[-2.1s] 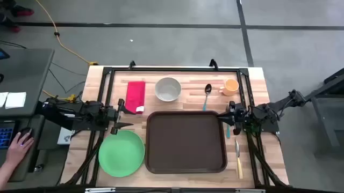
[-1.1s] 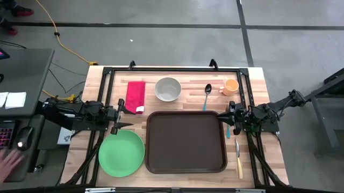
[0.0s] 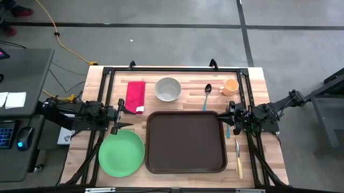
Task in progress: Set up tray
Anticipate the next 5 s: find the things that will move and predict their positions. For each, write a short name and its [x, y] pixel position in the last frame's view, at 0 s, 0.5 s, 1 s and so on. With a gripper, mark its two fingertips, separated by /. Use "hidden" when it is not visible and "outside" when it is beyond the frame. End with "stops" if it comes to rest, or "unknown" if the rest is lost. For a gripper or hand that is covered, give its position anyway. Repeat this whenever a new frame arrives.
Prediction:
robot's left gripper: [136, 115]/[133, 125] [136, 115]/[133, 125] [136, 109]/[135, 119] [135, 107]/[135, 117] [128, 97]/[129, 108] [123, 93]/[123, 104] [123, 94]/[123, 104] [123, 92]/[124, 102] [125, 92]/[125, 102] [122, 88]/[124, 98] [124, 88]/[126, 97]
robot's right gripper: [217, 118]/[217, 117] [217, 118]/[217, 117] [217, 118]/[217, 117] [217, 117]/[217, 115] [222, 101]/[222, 100] [226, 97]/[226, 96] [231, 88]/[231, 87] [228, 83]/[230, 81] [225, 82]/[226, 81] [230, 87]/[231, 85] [236, 87]/[236, 85]

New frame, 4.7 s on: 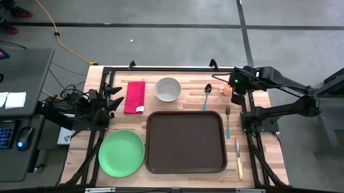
robot's right gripper: [235, 88]/[235, 86] [236, 90]/[236, 88] [234, 96]/[233, 94] [235, 93]/[235, 91] [237, 91]/[236, 89] [235, 92]/[235, 90] [234, 92]/[234, 91] [235, 91]/[235, 90] [235, 91]/[235, 91] stops

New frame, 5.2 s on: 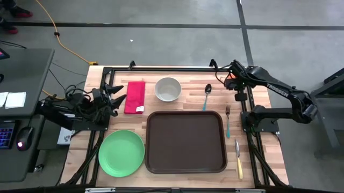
orange mug: [230, 84] [224, 87] hidden hidden [180, 104] [174, 108] [171, 111] stops
robot's left gripper: [124, 86]/[127, 95] [130, 88]/[133, 98] [138, 91]/[140, 102] [146, 97]/[148, 108] [150, 100]/[151, 111] [151, 101]/[153, 111] [154, 99]/[155, 109] [162, 102]/[162, 112] [165, 102]/[165, 112] [165, 104]/[165, 110] [165, 105]/[165, 108]
robot's right gripper: [234, 86]/[234, 86] [224, 92]/[224, 92] [206, 97]/[206, 97] [191, 103]/[191, 103] [183, 110]/[183, 110] [180, 112]/[180, 112] [177, 116]/[177, 116] stops

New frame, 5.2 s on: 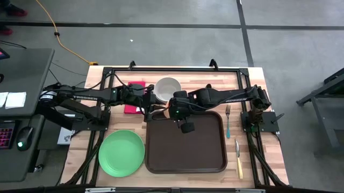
orange mug: [171, 110] [170, 111] [169, 112] [167, 113] [165, 116] [165, 118] [163, 117] [162, 118] [161, 118] [159, 117] [157, 117]
robot's left gripper: [165, 105]/[165, 108] [165, 106]/[165, 108] [163, 107]/[163, 109] [161, 109]/[161, 111] [159, 112]/[159, 113] [159, 114]/[159, 116] [156, 114]/[156, 116] [154, 115]/[154, 118] [153, 115]/[153, 118] [151, 114]/[151, 117] [150, 115]/[150, 118]
robot's right gripper: [176, 114]/[176, 114] [176, 116]/[176, 116] [176, 116]/[176, 116] [178, 114]/[178, 114] [180, 113]/[180, 113] [182, 111]/[182, 111] stops

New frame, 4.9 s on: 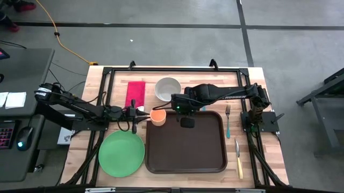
robot's left gripper: [150, 115]/[150, 117] [149, 116]/[149, 118] [149, 115]/[150, 118] [151, 117]/[151, 120] [150, 118]/[150, 120] [150, 119]/[150, 122] [150, 119]/[150, 122] [150, 118]/[150, 121] [150, 117]/[150, 120] [150, 116]/[151, 123] [144, 118]/[143, 125]

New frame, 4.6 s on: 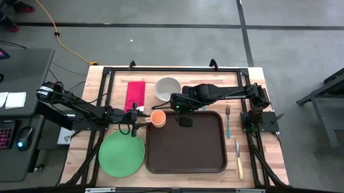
robot's left gripper: [150, 117]/[150, 124] [143, 119]/[141, 127] [130, 113]/[128, 121] [131, 118]/[129, 125] [128, 128]/[125, 134] [124, 124]/[120, 131] [123, 120]/[121, 127] stops
robot's right gripper: [181, 110]/[181, 110] [182, 110]/[182, 110] [182, 107]/[182, 107] [181, 107]/[181, 107] [181, 107]/[181, 107] [181, 107]/[181, 107] [182, 105]/[182, 105] [188, 95]/[188, 95] [198, 97]/[198, 97] [203, 102]/[203, 102] [204, 105]/[204, 105]

